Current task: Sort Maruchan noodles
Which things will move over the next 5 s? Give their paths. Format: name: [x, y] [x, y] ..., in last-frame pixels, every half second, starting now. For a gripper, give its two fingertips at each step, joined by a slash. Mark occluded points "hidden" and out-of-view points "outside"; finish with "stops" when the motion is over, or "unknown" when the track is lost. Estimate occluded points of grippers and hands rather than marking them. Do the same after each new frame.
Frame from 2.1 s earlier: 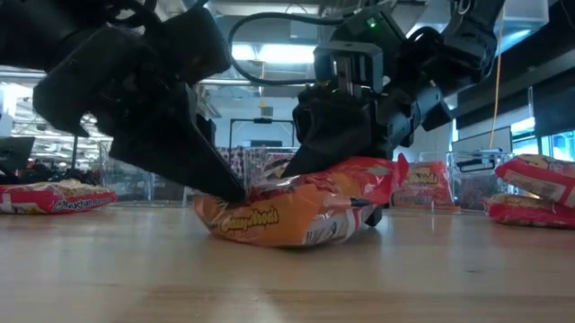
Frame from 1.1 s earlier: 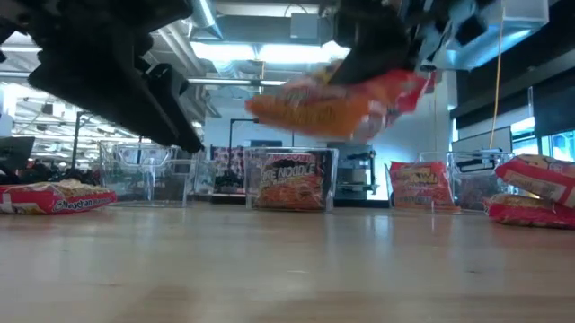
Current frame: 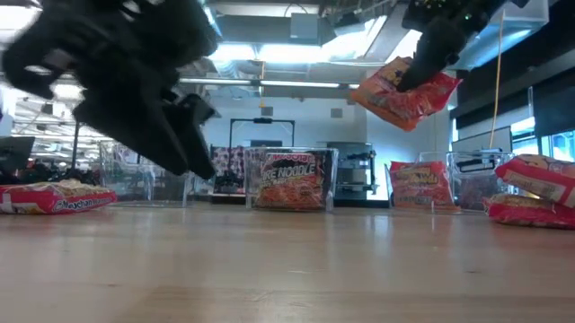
orange Saucy Noods packet: [404, 93] [411, 99] [443, 144] [436, 164] [433, 183] stops
robot's left gripper: [212, 177]/[187, 172] [243, 181]/[226, 175] [238, 179]/[215, 173] [247, 172]/[225, 165] [247, 172]/[225, 165] [241, 169]/[214, 159] [237, 168]/[209, 156] [231, 165]/[198, 149] [232, 165]/[200, 150] [235, 163]/[206, 144] [234, 163]/[206, 144]
robot's right gripper: [398, 90]/[397, 92] [406, 102]/[406, 100] [439, 147]/[437, 144] [433, 164]/[430, 161] [432, 186]/[428, 183] [432, 185]/[424, 178] [429, 182]/[420, 172] [430, 181]/[422, 170] [430, 163]/[423, 153] [463, 132]/[460, 128] [552, 150]/[535, 145]

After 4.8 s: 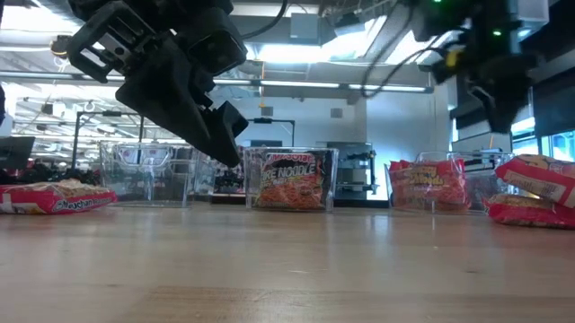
orange Saucy Noods packet: [549, 180] [542, 182] [525, 185] [467, 197] [410, 206] [400, 206] [388, 205] [379, 206] [363, 207] [347, 206] [337, 206]
red and yellow noodle packet: [542, 212] [538, 212] [533, 213] [518, 213] [506, 213] stops
robot's left gripper: [234, 163]/[206, 144] [232, 161]/[203, 140] [234, 149]/[200, 127] [240, 151]/[211, 134] [239, 150]/[209, 132] [302, 131]/[293, 112] [332, 190]/[338, 183] [283, 159]/[291, 162] [299, 195]/[302, 199] [276, 158]/[277, 160] [273, 175]/[270, 179]
robot's right gripper: [507, 135]/[499, 132] [534, 163]/[513, 164] [489, 121]/[467, 135] [571, 167]/[549, 162] [440, 93]/[420, 118] [432, 168]/[423, 179] [412, 180]/[409, 192] [406, 141]/[395, 163] [380, 180]/[378, 192] [397, 148]/[394, 172] [440, 163]/[435, 207]

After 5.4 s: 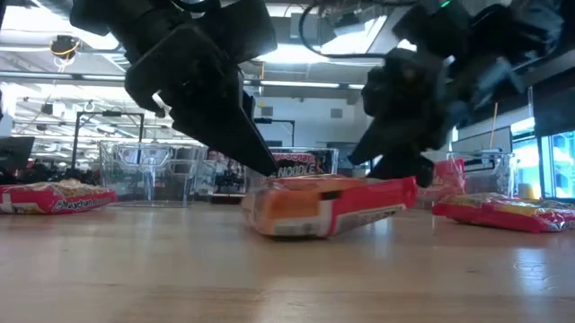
orange Saucy Noods packet: [328, 205] [330, 205] [333, 205] [332, 202] [330, 199] [327, 198] [322, 198] [343, 167] [404, 94] [433, 79] [441, 105]
robot's left gripper: [276, 170]/[273, 172] [268, 190]/[264, 196] [269, 197]/[266, 205] [270, 197]/[266, 204] [275, 194]/[273, 201] [283, 190]/[284, 194] [284, 183]/[285, 186] [241, 177]/[230, 183] [237, 181]/[224, 188] [242, 177]/[230, 183] [243, 179]/[229, 185]
robot's right gripper: [351, 162]/[359, 189] [375, 159]/[381, 193] [356, 174]/[368, 212] [318, 176]/[334, 217] [313, 166]/[328, 212] [296, 165]/[308, 207] [299, 179]/[305, 199] [321, 151]/[325, 171] [394, 84]/[393, 95] [427, 74]/[428, 73] [434, 114]/[433, 109]

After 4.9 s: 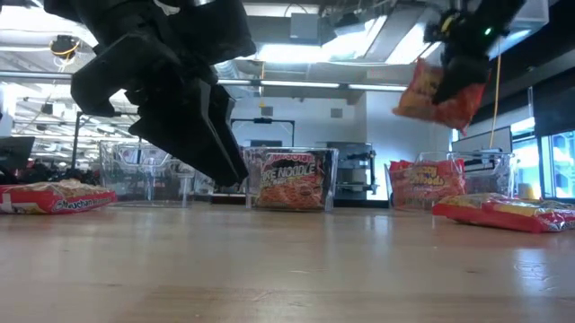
orange Saucy Noods packet: [440, 95] [444, 145] [445, 175] [444, 181] stops
robot's left gripper: [245, 177]/[234, 183] [234, 185]/[208, 190] [235, 184]/[210, 188] [237, 182]/[211, 185] [235, 182]/[207, 185] [235, 182]/[207, 185] [229, 184]/[198, 185] stops
robot's right gripper: [433, 103]/[433, 98] [438, 152]/[435, 147] [439, 186]/[436, 183] [435, 187]/[431, 182] [436, 185]/[433, 179] [436, 185]/[433, 180] [435, 182]/[431, 174] [436, 174]/[433, 166] [446, 174]/[444, 168] [442, 138]/[443, 134] [489, 95]/[480, 113]

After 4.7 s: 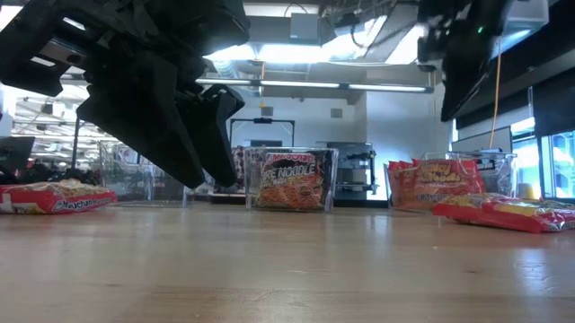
orange Saucy Noods packet: hidden hidden hidden hidden hidden [388, 211] [379, 210] [370, 208] [363, 207] [366, 203] [367, 203]
robot's left gripper: [231, 183]/[200, 184] [228, 183]/[195, 183] [228, 183]/[197, 182] [232, 179]/[203, 176] [263, 155]/[242, 147] [301, 138]/[301, 131] [310, 197]/[316, 205] [290, 156]/[295, 159] [299, 202]/[304, 213] [300, 215]/[304, 226] [303, 213]/[309, 222]
robot's right gripper: [443, 116]/[444, 120] [538, 86]/[520, 110] outside outside [502, 175]/[486, 208] [351, 153]/[355, 172] [399, 177]/[400, 189] [423, 144]/[423, 169] [391, 172]/[399, 212] [359, 161]/[370, 206] [331, 174]/[343, 218]

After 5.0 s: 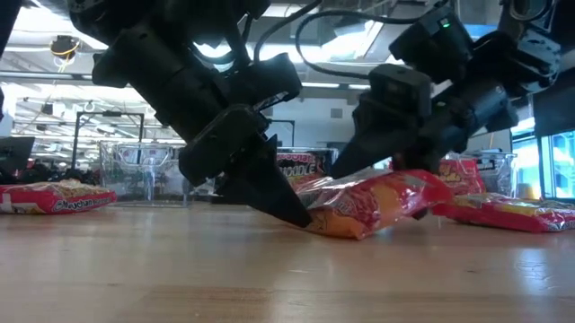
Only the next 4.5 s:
orange Saucy Noods packet: [367, 203] [361, 197] [390, 147] [421, 102] [453, 85] [453, 119] [456, 159] [454, 176] stops
robot's left gripper: [303, 213]/[309, 222] [303, 212]/[307, 223] [251, 184]/[238, 193] stops
robot's right gripper: [331, 174]/[343, 218] [330, 184]/[336, 206] [356, 159]/[358, 171] [409, 96]/[410, 103] [441, 85]/[444, 85] [443, 128]/[443, 123] [455, 165]/[454, 161] [453, 185]/[451, 181] [454, 186]/[450, 180] [457, 178]/[453, 171]

